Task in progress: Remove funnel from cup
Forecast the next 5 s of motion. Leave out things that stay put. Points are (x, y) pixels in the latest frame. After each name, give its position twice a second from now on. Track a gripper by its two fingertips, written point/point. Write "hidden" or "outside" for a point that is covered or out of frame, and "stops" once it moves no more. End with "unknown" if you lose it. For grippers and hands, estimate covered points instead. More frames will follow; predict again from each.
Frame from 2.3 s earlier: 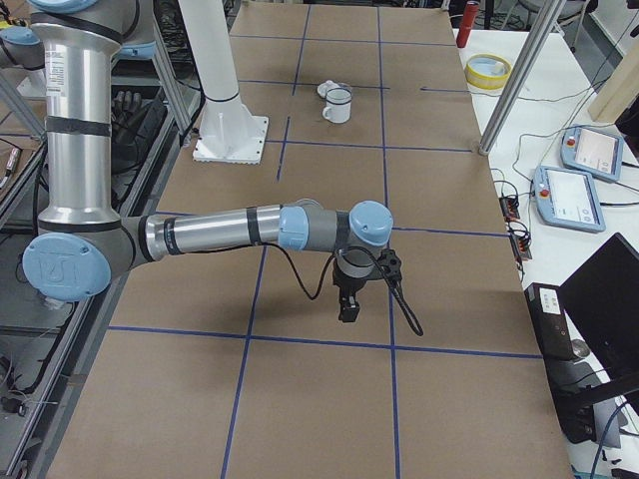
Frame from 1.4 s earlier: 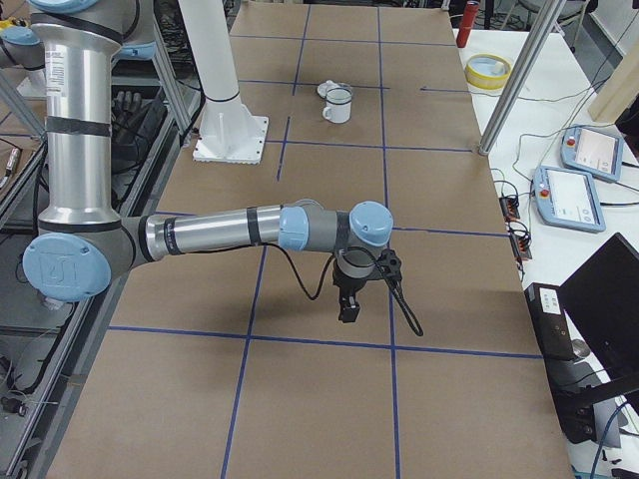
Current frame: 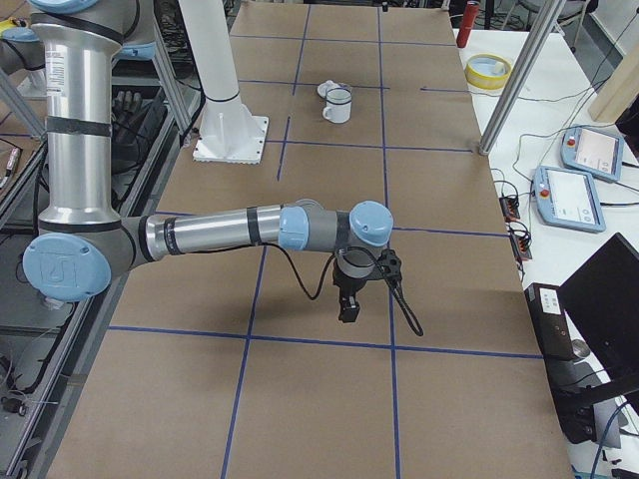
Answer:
clear funnel: (339, 97) (339, 97) (339, 97) (339, 97) (342, 95) (353, 84) (365, 73) (379, 69) (400, 86) (420, 103) (417, 103)
robot's left gripper: (384, 14)/(383, 21) (364, 60)/(368, 68) (341, 88)/(345, 98) (337, 101)/(341, 112) (338, 107)/(338, 109) (337, 100)/(337, 101) (356, 77)/(356, 78) (391, 67)/(391, 67) (421, 79)/(422, 78) (426, 94)/(427, 93) (422, 99)/(426, 96)

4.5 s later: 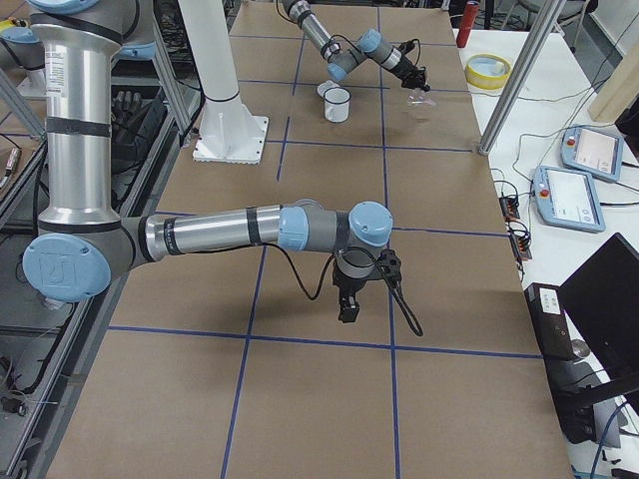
robot's left gripper: (426, 94)/(427, 93) (422, 99)/(426, 96) (415, 95)/(427, 90) (393, 79)/(403, 79) (367, 58)/(368, 66) (347, 62)/(343, 72) (333, 78)/(330, 88) (330, 85)/(328, 95) stops

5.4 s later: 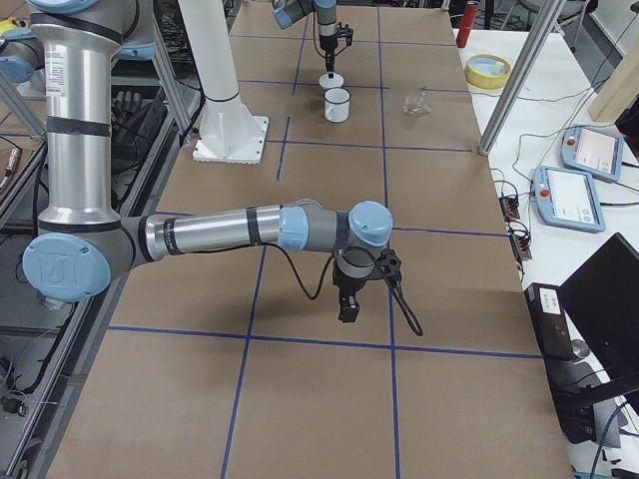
white lid with knob: (330, 80) (335, 82) (339, 84) (339, 87) (339, 89) stops
robot's left gripper: (331, 75)/(330, 79) (334, 69)/(333, 73) (339, 80)/(339, 85) (340, 85)/(340, 90) (339, 86)/(339, 91) (338, 87)/(337, 92) (336, 88)/(335, 93) (336, 89)/(335, 94) (336, 85)/(335, 95) (346, 69)/(343, 81) (369, 27)/(363, 37)

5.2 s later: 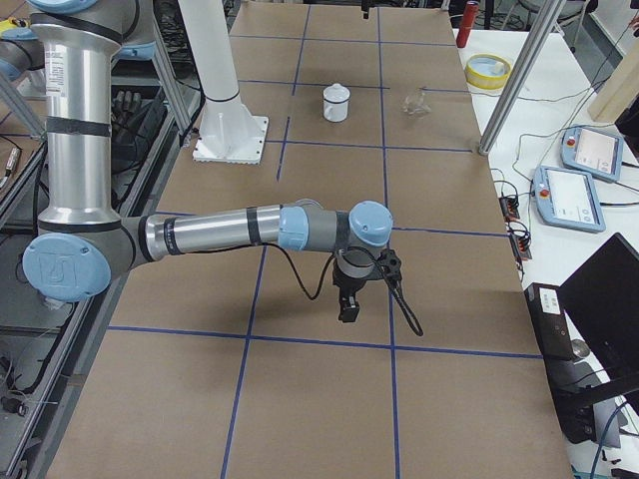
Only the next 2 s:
robot's left gripper: (369, 13)/(364, 24) outside/(355, 7) outside stops

